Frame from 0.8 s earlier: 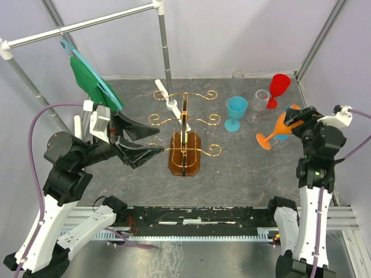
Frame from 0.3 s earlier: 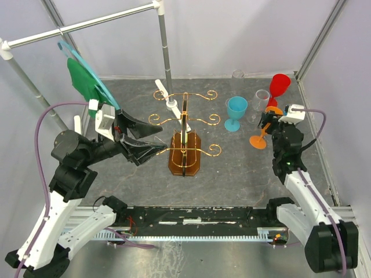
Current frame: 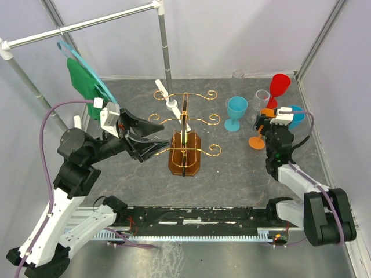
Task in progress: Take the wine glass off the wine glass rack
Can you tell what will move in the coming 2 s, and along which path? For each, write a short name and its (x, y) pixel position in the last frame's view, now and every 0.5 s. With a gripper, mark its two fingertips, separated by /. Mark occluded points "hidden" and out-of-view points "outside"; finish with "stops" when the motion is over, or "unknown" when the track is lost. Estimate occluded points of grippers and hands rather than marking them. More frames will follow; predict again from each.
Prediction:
robot's left gripper: (165, 126)/(170, 139) (164, 123)/(170, 136) (162, 121)/(170, 136) (162, 114)/(174, 126) (145, 109)/(164, 108)
robot's right gripper: (259, 115)/(276, 116) (252, 115)/(270, 115) (254, 114)/(275, 114) (262, 99)/(285, 100) (246, 101)/(266, 101)

